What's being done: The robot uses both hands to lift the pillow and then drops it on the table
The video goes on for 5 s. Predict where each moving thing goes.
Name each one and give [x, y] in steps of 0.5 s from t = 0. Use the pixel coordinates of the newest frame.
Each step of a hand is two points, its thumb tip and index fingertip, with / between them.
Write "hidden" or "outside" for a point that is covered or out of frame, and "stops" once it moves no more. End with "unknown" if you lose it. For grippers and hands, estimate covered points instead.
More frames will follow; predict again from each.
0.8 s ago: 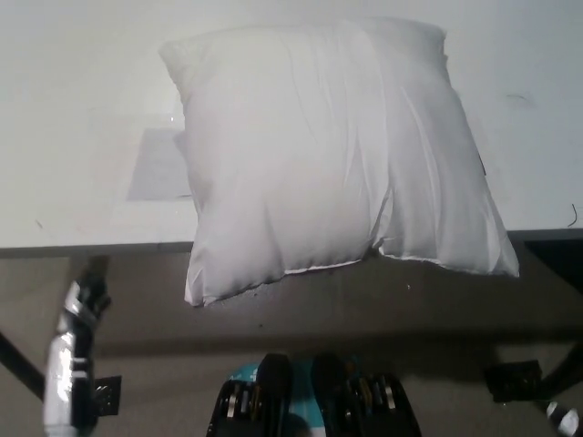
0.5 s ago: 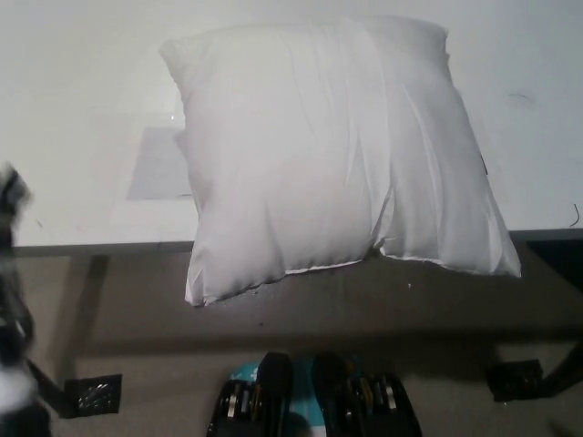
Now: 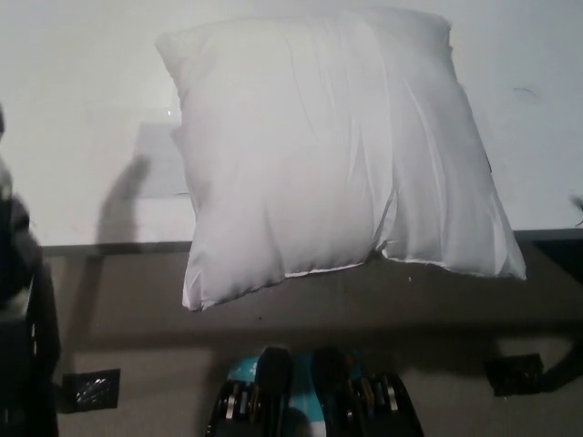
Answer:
white pillow: [328, 149] [328, 149] [328, 149] [332, 149] [339, 149] [337, 149] [323, 148] [322, 147] [329, 88] [352, 41] [364, 14]
left robot hand: [0, 107]/[0, 73] [100, 31]/[92, 21] [159, 44]/[150, 43] [183, 87]/[175, 86] [205, 106]/[203, 113] [216, 111]/[214, 118] [211, 112]/[211, 120] [210, 114]/[211, 122] [201, 55]/[202, 60] [182, 9]/[182, 10] [180, 0]/[178, 0]
right robot hand: [572, 198]/[581, 155] [492, 103]/[543, 44] [445, 92]/[504, 36] [434, 121]/[486, 78] [438, 142]/[470, 100] [435, 150]/[455, 108] [424, 159]/[433, 117] [422, 163]/[428, 117] [448, 109]/[455, 50] [511, 18]/[520, 8] [536, 0]/[547, 0]

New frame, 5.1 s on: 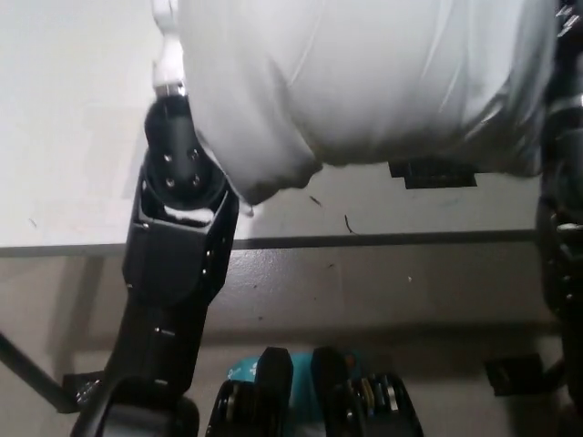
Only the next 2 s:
white pillow: [366, 9] [324, 139] [317, 149] [312, 156] [310, 157]
left robot hand: [180, 0]/[178, 0] [202, 76]/[200, 81] [179, 95]/[165, 77] [128, 145]/[110, 104] [73, 204]/[57, 147]
right robot hand: [539, 0]/[551, 0] [434, 159]/[436, 96] [434, 159]/[465, 80] [479, 195]/[523, 117] [547, 249]/[581, 187]

